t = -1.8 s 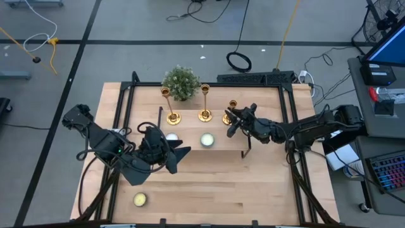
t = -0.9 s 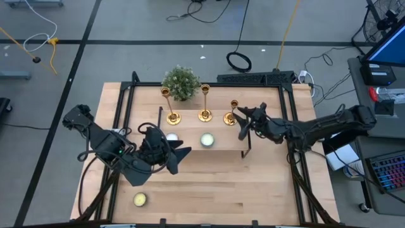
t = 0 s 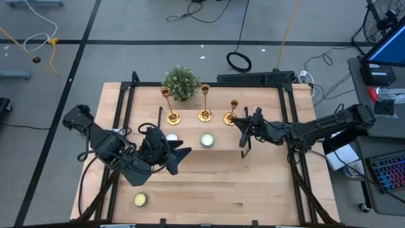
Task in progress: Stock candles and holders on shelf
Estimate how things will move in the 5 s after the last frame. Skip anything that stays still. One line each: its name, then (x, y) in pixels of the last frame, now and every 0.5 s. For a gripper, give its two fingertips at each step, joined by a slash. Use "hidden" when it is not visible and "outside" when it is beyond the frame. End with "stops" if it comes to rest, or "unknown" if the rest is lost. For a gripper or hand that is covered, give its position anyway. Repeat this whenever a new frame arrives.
robot's left gripper: (185, 141)/(192, 148) (185, 142)/(192, 148) (185, 141)/(192, 148) (185, 141)/(192, 148) (185, 140)/(193, 146) (185, 140)/(193, 146) (185, 140)/(193, 147) (186, 147)/(193, 155) (189, 157)/(195, 165) (191, 223)/(198, 227) outside
robot's right gripper: (232, 119)/(232, 118) (230, 117)/(230, 117) (230, 114)/(230, 114) (231, 110)/(231, 110) (231, 110)/(231, 110) (232, 109)/(232, 109) (227, 117)/(227, 117) (226, 138)/(226, 138) (240, 155)/(240, 155) (256, 172)/(256, 172) (257, 171)/(257, 171)

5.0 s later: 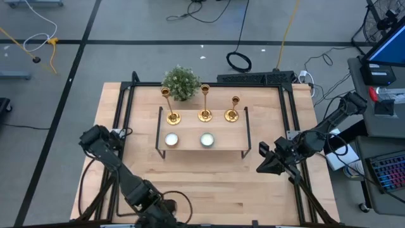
robot's left gripper: outside (139, 216)/(155, 216) (133, 207)/(151, 206) (132, 207)/(149, 205) (131, 204)/(147, 203) (127, 201)/(138, 200) (129, 197)/(129, 197) (129, 200)/(129, 200) (126, 206)/(126, 206) (129, 202)/(129, 202) (129, 202)/(129, 202)

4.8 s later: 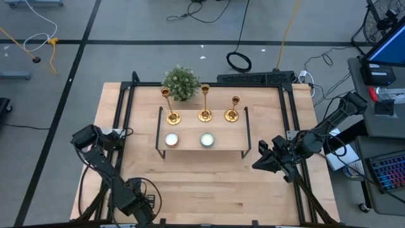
robot's left gripper: (129, 202)/(129, 202) (130, 202)/(130, 202) (134, 203)/(134, 203) (137, 197)/(137, 197) (144, 189)/(144, 189) (150, 183)/(150, 183) (158, 184)/(159, 184) (162, 179)/(170, 183) (149, 181)/(166, 184) (151, 182)/(169, 183) (151, 180)/(168, 181)

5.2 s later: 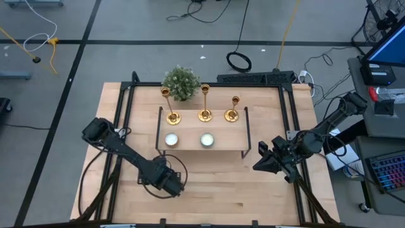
yellow candle in patterned tin: hidden hidden hidden hidden (211, 184) (224, 177) (232, 174) (233, 172) (229, 178) (226, 179) (224, 180)
robot's left gripper: (150, 179)/(167, 180) (151, 181)/(168, 182) (155, 180)/(167, 180) (156, 184)/(169, 185) (189, 187)/(200, 188) (221, 178)/(228, 176) (229, 174)/(235, 172) (229, 173)/(235, 171) (223, 179)/(231, 179) (221, 175)/(229, 176) (220, 177)/(228, 178)
robot's right gripper: (254, 168)/(254, 168) (254, 168)/(254, 168) (254, 168)/(254, 168) (254, 168)/(254, 168) (255, 169)/(255, 169) (259, 169)/(259, 169) (258, 170)/(258, 169) (253, 183)/(250, 174) (241, 182)/(240, 168) (231, 187)/(231, 171) (227, 189)/(227, 174)

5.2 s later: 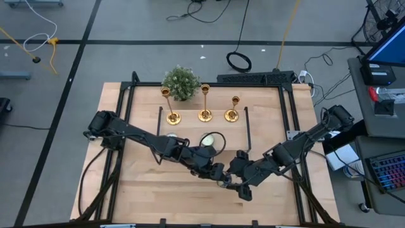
yellow candle in patterned tin: (223, 181) (222, 181) (221, 182) (222, 182) (223, 181) (224, 178) (226, 175) (228, 172) (228, 151) (229, 141) (221, 144)
robot's left gripper: (220, 177)/(228, 178) (220, 176)/(228, 177) (219, 176)/(227, 177) (220, 175)/(228, 176) (220, 175)/(228, 177) (223, 172)/(231, 174) (211, 187)/(216, 191) (191, 213)/(193, 219) (186, 213)/(189, 217) (178, 217)/(179, 221) outside
robot's right gripper: (227, 189)/(227, 174) (224, 189)/(225, 174) (223, 191)/(223, 176) (222, 192)/(222, 176) (223, 192)/(223, 177) (225, 196)/(224, 182) (231, 206)/(227, 193) (241, 197)/(226, 186) (218, 156)/(222, 143) (221, 143)/(232, 134) (212, 146)/(225, 138)

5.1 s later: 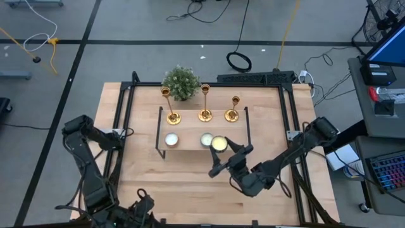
yellow candle in patterned tin: (219, 144) (229, 131) (238, 130) (237, 134) (234, 137) (230, 138) stops
robot's right gripper: (212, 145)/(225, 137) (219, 131)/(232, 126) (232, 130)/(244, 124) (230, 137)/(241, 130) (226, 139)/(237, 131) (224, 141)/(233, 132) (222, 139)/(231, 130) (221, 138)/(230, 130) (220, 140)/(230, 131) stops

